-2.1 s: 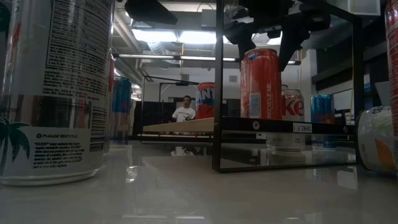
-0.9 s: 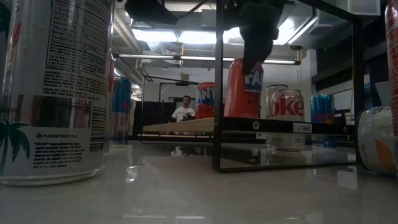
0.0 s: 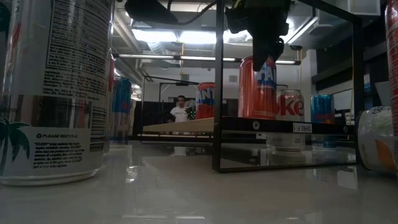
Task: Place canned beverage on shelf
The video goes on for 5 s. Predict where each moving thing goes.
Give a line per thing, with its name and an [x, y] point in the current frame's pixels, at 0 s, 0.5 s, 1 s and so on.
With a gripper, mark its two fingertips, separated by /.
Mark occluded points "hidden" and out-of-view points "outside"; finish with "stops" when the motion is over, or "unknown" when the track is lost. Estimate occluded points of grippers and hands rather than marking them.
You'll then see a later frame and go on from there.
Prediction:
robot's right gripper: [257, 70]/[261, 79] [256, 71]/[260, 80] [257, 71]/[260, 80] [257, 71]/[260, 80] [257, 71]/[260, 80] [254, 70]/[259, 81] [262, 67]/[256, 79] [272, 70]/[256, 79] [279, 74]/[253, 78] [279, 80]/[247, 76] [271, 51]/[239, 51]

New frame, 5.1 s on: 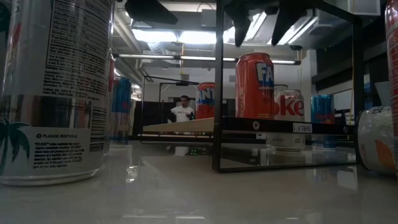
red Fanta can: [255, 88] [255, 88] [255, 88] [255, 88] [255, 88] [255, 88] [255, 88] [255, 88] [254, 88] [250, 88] [247, 88]
robot's right gripper: [273, 43]/[239, 45] [278, 38]/[240, 44] [275, 55]/[237, 60] [274, 59]/[237, 65] [274, 58]/[237, 64] [274, 57]/[237, 63] [273, 61]/[237, 66] [269, 71]/[238, 73] [264, 69]/[241, 75] [248, 67]/[245, 76] [244, 66]/[241, 75]

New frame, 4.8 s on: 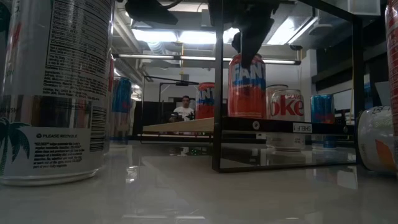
red Fanta can: [247, 88] [247, 88] [247, 88] [247, 88] [247, 88] [247, 88] [247, 88] [247, 88] [247, 88] [248, 88] [238, 86]
robot's left gripper: [179, 22]/outside [179, 22]/outside [179, 22]/outside [182, 15]/outside outside outside [258, 34]/[277, 7] [242, 72]/[261, 56] [239, 74]/[256, 61] [241, 72]/[254, 62] [234, 67]/[246, 57]
robot's right gripper: [244, 66]/[241, 75] [244, 66]/[242, 75] [245, 65]/[241, 76] [239, 44]/[236, 59] [261, 1]/[256, 21] [285, 14]/[278, 32] [307, 19]/[297, 38] [310, 22]/[300, 40] stops

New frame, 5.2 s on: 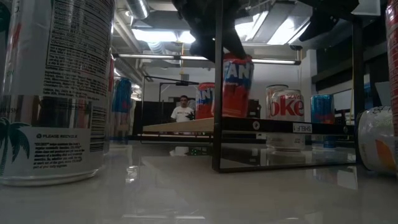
red Fanta can: [233, 86] [223, 82] [211, 90] [206, 93] [206, 93] [206, 93] [206, 93] [206, 93] [204, 94] stops
robot's left gripper: [230, 67]/[240, 56] [220, 63]/[229, 54] [214, 68]/[223, 60] [217, 62]/[226, 54] [216, 63]/[225, 55] [214, 64]/[223, 56] [209, 67]/[222, 55] [204, 67]/[216, 59] [197, 78]/[210, 71] [197, 86]/[212, 79] [194, 89]/[210, 85]

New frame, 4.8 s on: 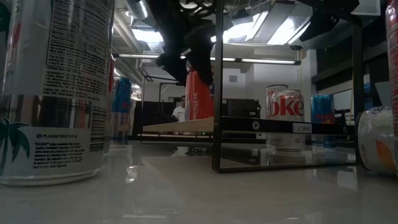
red Fanta can: [201, 95] [207, 92] [224, 83] [218, 78] [210, 79] [211, 83] [214, 85] [215, 85] [216, 86] [219, 88] [220, 88]
robot's left gripper: [192, 90]/[210, 85] [197, 88]/[209, 85] [221, 78]/[227, 68] [223, 73]/[215, 59] [219, 71]/[200, 61] [220, 75]/[202, 71] [222, 75]/[205, 72] [223, 75]/[206, 73] [227, 71]/[212, 69] [239, 40]/[238, 28] [246, 22]/[246, 1]

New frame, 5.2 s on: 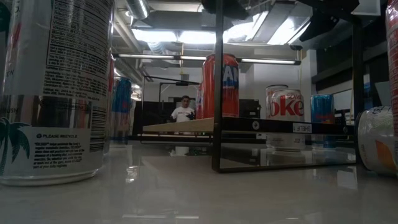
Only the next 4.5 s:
red Fanta can: [220, 88] [220, 88] [220, 88] [220, 88] [219, 88] [218, 88] [215, 86] [207, 85] [194, 85] [185, 90]
robot's left gripper: [246, 19]/outside [222, 43]/[248, 23] [213, 63]/[240, 47] [208, 75]/[235, 63] [211, 77]/[235, 67] [215, 74]/[231, 68] [213, 71]/[227, 65] [211, 75]/[221, 67] [192, 69]/[199, 62] [189, 77]/[194, 71]

